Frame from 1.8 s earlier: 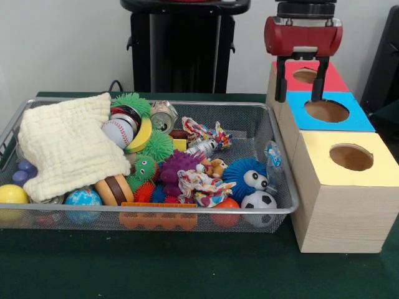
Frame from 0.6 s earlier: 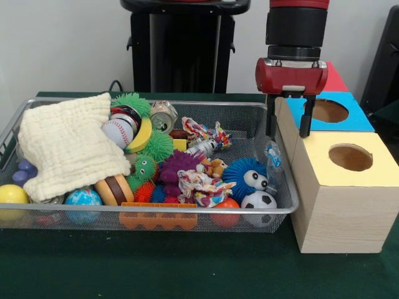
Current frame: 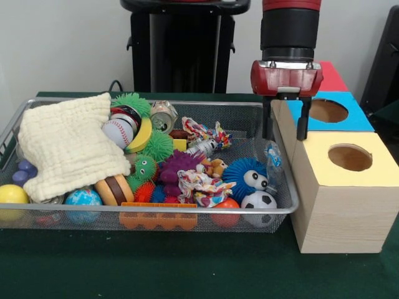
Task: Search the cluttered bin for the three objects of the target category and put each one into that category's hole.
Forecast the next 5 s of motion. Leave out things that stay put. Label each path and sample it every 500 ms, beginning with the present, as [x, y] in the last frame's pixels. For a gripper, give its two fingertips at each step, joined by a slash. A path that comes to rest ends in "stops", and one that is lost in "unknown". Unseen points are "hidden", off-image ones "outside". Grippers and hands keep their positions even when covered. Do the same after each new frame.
gripper: [294, 138]/[270, 138] [262, 156]/[238, 155] [257, 159]/[234, 158] [260, 160]/[236, 159] [264, 152]/[240, 152] [275, 131]/[252, 132] [282, 129]/[258, 130] [282, 135]/[259, 136] [279, 141]/[257, 142] [277, 142]/[257, 143] [268, 143]/[268, 143]

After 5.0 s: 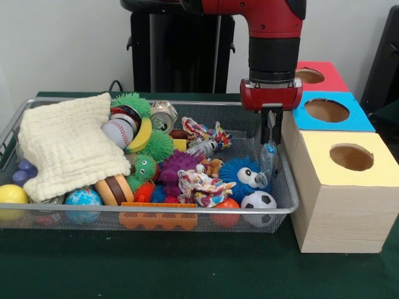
crushed clear plastic bottle: [268, 161] [268, 161] [266, 151] [265, 138] [271, 119] [291, 103] [317, 90] [339, 85] [339, 84] [338, 98] [337, 107]
gripper: [268, 143]/[268, 143] [268, 143]/[268, 143] [268, 140]/[268, 140] [267, 117]/[267, 117] [272, 99]/[272, 99] [298, 85]/[298, 85] [326, 73]/[326, 73] [346, 69]/[346, 69] [346, 67]/[346, 67] [352, 67]/[329, 67] [351, 67]/[329, 67]

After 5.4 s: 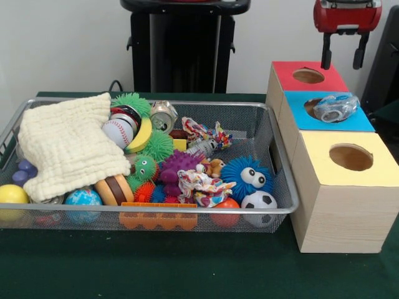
gripper: [350, 66]/[328, 67] [329, 80]/[307, 80] [317, 100]/[294, 99] [316, 100]/[294, 99] [306, 99]/[294, 98] [293, 98]/[293, 98] [308, 98]/[286, 97] [309, 95]/[287, 94] [324, 49]/[302, 50] [336, 27]/[313, 27] [345, 45]/[322, 45]

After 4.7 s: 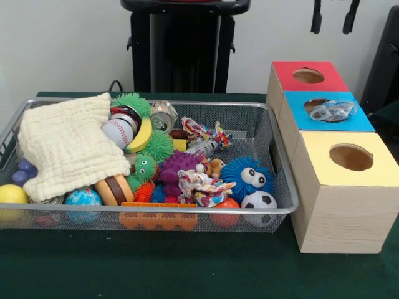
crushed clear plastic bottle: [334, 111] [334, 111] [334, 111] [334, 112] [330, 109] [328, 105] [328, 107] [324, 114] [322, 116] stops
gripper: [341, 31]/[318, 31] [342, 58]/[319, 58] [333, 90]/[311, 88] [333, 100]/[311, 98] [331, 107]/[309, 105] [326, 125]/[305, 123] [326, 128]/[304, 127] [323, 118]/[311, 118] [310, 115]/[310, 115] [313, 107]/[313, 107] [323, 57]/[323, 57]

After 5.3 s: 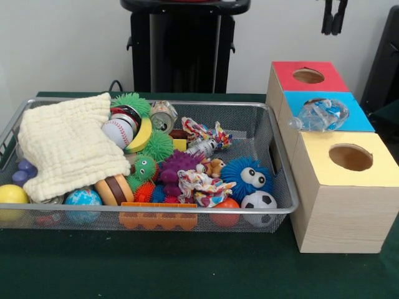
gripper: [329, 32]/[329, 32] [335, 30]/[335, 30] [325, 74]/[325, 74] [310, 124]/[310, 124] [304, 145]/[304, 145] [303, 147]/[303, 147] [302, 149]/[302, 149] [302, 149]/[302, 149] [303, 148]/[303, 148] [303, 146]/[303, 146] [305, 142]/[305, 142]

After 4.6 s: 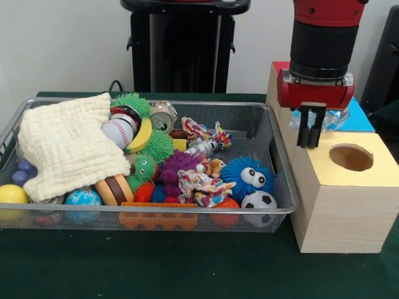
crushed clear plastic bottle: [320, 115] [321, 115] [322, 114] [325, 111] [328, 111] hidden hidden hidden hidden hidden hidden
gripper: [304, 146]/[304, 146] [305, 140]/[305, 140] [308, 134]/[308, 134] [309, 129]/[309, 129] [309, 129]/[309, 129] [309, 129]/[309, 129] [302, 126]/[300, 126] [299, 127]/[275, 126] [298, 124]/[274, 123] [268, 121]/[245, 120] [214, 133]/[195, 132]

